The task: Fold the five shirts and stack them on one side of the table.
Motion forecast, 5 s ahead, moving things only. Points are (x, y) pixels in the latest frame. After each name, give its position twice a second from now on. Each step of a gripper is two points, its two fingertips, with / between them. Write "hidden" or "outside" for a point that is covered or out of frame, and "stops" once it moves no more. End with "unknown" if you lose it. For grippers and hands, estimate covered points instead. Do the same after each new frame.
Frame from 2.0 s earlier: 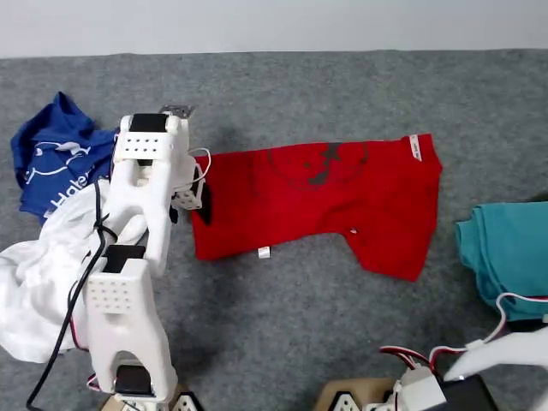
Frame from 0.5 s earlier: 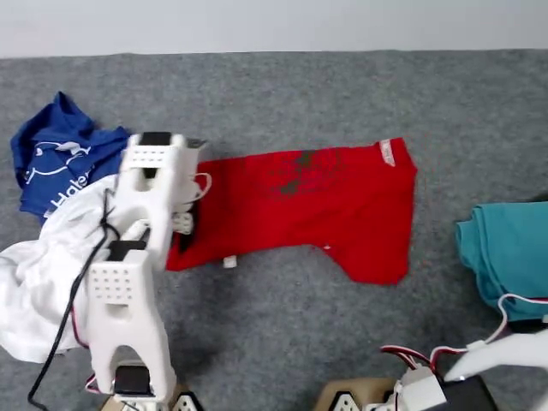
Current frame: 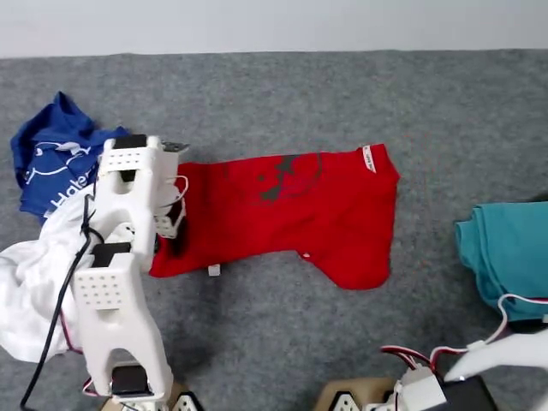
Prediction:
left gripper: (177, 255)/(158, 252) (206, 228)/(176, 220) (261, 239)/(235, 228) (316, 250)/(294, 236) (327, 260)/(308, 246) (339, 270)/(323, 256) (350, 280)/(337, 266) (349, 269)/(339, 260) (343, 250)/(332, 242) (335, 228)/(324, 221) (327, 206)/(316, 200)

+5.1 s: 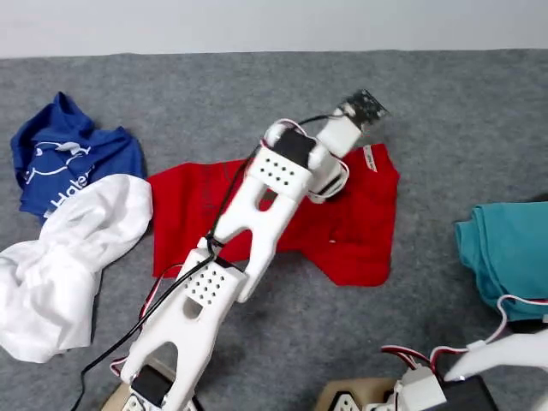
left gripper: (325, 201)/(314, 196) (330, 225)/(315, 216) (335, 250)/(316, 235) (336, 265)/(315, 248) (324, 245)/(309, 232) (312, 226)/(302, 217) (302, 205)/(294, 200) (296, 197)/(289, 193) (291, 190)/(284, 186) (292, 176)/(285, 172) (287, 157)/(280, 153)

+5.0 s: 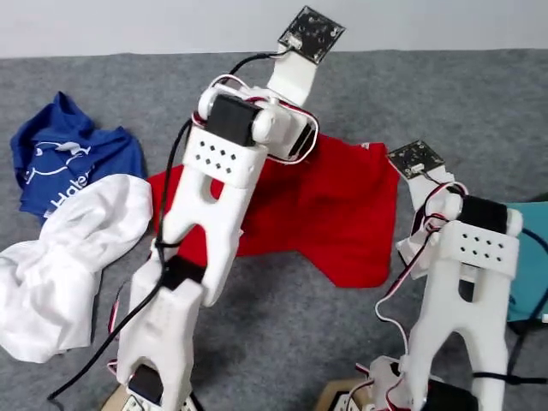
left gripper: (287, 157)/(280, 153) (301, 245)/(286, 238) (205, 200)/(183, 192) (96, 238)/(75, 238) (104, 261)/(87, 263) (104, 261)/(87, 263) (113, 261)/(95, 262) (152, 263)/(130, 260) (176, 278)/(153, 271) (194, 289)/(171, 279) (193, 286)/(175, 276)
right gripper: (420, 268)/(428, 261) (420, 268)/(428, 261) (411, 268)/(420, 260) (364, 273)/(376, 261) (327, 286)/(345, 268) (314, 285)/(329, 269) (323, 277)/(332, 264) (334, 266)/(340, 253) (336, 259)/(342, 251) (338, 254)/(343, 249) (339, 252)/(344, 247)

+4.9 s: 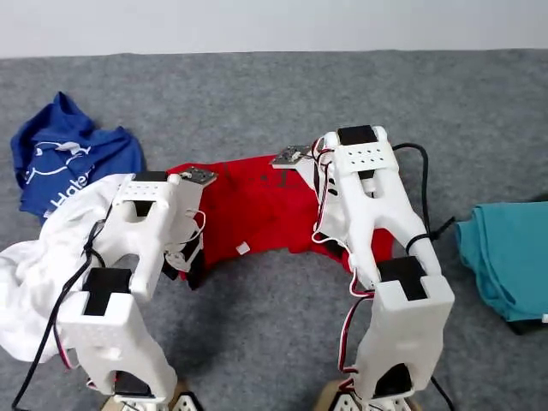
red shirt: (279, 214) (279, 212) (281, 215) (278, 236) (273, 267) (278, 294) (312, 281) (364, 276) (389, 279) (390, 283) (387, 284)
left gripper: (193, 289)/(171, 278) (193, 271)/(188, 268) (172, 228)/(166, 225) (119, 216)/(114, 217) (45, 213)/(43, 221) (9, 212)/(0, 216) (73, 209)/(63, 208) (109, 205)/(98, 203) (153, 222)/(139, 219) (230, 241)/(212, 232) (300, 228)/(282, 214)
right gripper: (338, 254)/(343, 249) (340, 243)/(345, 238) (387, 214)/(393, 209) (437, 226)/(445, 222) (489, 251)/(500, 248) (511, 300)/(527, 297) (531, 233)/(541, 231) (519, 144)/(518, 148) (496, 132)/(489, 139) (512, 182)/(505, 189) (545, 218)/(537, 223)

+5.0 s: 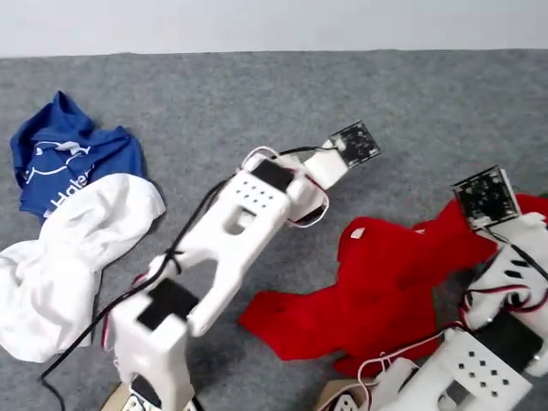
red shirt: (387, 284) (387, 285) (387, 286) (387, 286) (387, 286) (387, 286) (387, 286) (386, 283) (384, 278) (383, 272) (355, 223)
left gripper: (300, 228)/(282, 214) (321, 235)/(308, 220) (339, 242)/(331, 229) (346, 243)/(340, 233) (346, 243)/(338, 230) (342, 245)/(334, 227) (341, 245)/(336, 233) (341, 232)/(338, 224) (341, 210)/(337, 203) (341, 188)/(337, 182) (289, 91)/(283, 85)

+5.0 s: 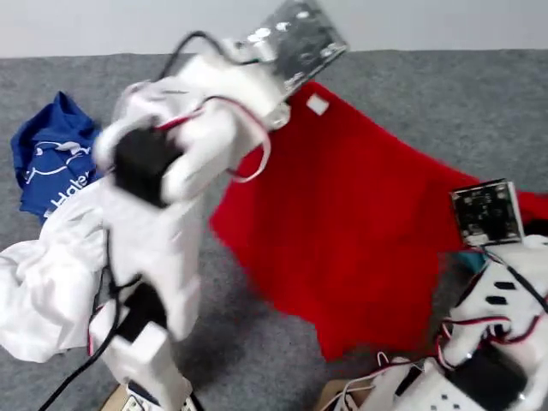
red shirt: (355, 223) (330, 205) (372, 257) (415, 309) (410, 307) (407, 314) (406, 317) (406, 318) (406, 318) (404, 310) (396, 273)
left gripper: (289, 91)/(283, 85) (155, 63)/(148, 51) (126, 115)/(119, 109) (97, 167)/(89, 167) (173, 216)/(158, 209) (264, 240)/(249, 225) (317, 251)/(306, 232) (353, 263)/(345, 242) (367, 270)/(360, 252) (368, 252)/(363, 244) (352, 179)/(346, 173)
right gripper: (542, 220)/(531, 223) (546, 223)/(542, 230) (546, 212)/(540, 218) (546, 200)/(538, 206) (546, 232)/(537, 237) (546, 271)/(540, 276) (546, 284)/(540, 289) (546, 286)/(540, 291) (546, 286)/(540, 291) (546, 285)/(540, 290) (546, 279)/(540, 285)

